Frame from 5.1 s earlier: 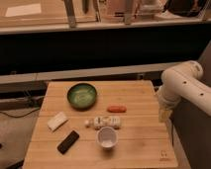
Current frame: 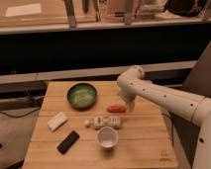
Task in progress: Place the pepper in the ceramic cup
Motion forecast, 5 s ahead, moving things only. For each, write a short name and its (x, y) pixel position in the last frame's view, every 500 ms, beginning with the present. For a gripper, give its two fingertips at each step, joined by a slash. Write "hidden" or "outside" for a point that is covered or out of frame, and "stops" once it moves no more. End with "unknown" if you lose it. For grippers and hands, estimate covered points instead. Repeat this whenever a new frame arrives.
red pepper: (117, 109) (116, 109) (116, 110) (115, 111) (115, 111) (114, 112) (114, 112) (113, 113) (112, 114) stops
robot's right gripper: (131, 112)/(119, 96) (129, 113)/(117, 97) (129, 115)/(116, 100) (128, 116)/(115, 102) (127, 117)/(114, 103) (123, 115)/(116, 106) (120, 111)/(118, 110) (119, 111)/(118, 110) (117, 109)/(116, 108) (116, 110)/(115, 109) (115, 113)/(113, 112)

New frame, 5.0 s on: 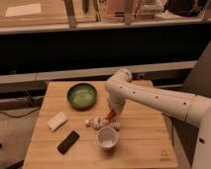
red pepper: (111, 115) (111, 117) (110, 118) (109, 120) (108, 122) (108, 124) (107, 126) (106, 128) (105, 130) (103, 130) (100, 130)
white ceramic cup: (107, 138) (108, 139) (108, 140) (108, 141) (109, 143) (109, 144) (109, 145) (110, 146) (110, 147) (109, 147) (107, 146)
robot's right gripper: (115, 113)/(113, 112) (113, 116)/(111, 114) (111, 120)/(110, 119) (110, 123)/(108, 122) (109, 124)/(107, 123) (109, 125)/(107, 125) (110, 127)/(108, 126) (111, 129)/(109, 128) (108, 128)/(106, 127) (105, 126)/(103, 125) (102, 124)/(100, 123)

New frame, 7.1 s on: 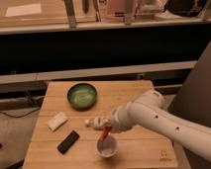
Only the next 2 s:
red pepper: (105, 133) (105, 135) (104, 138) stops
robot's right gripper: (108, 128)/(106, 127) (107, 131)/(105, 129) (105, 134)/(103, 132) (103, 135)/(102, 133) (102, 135)/(101, 133)

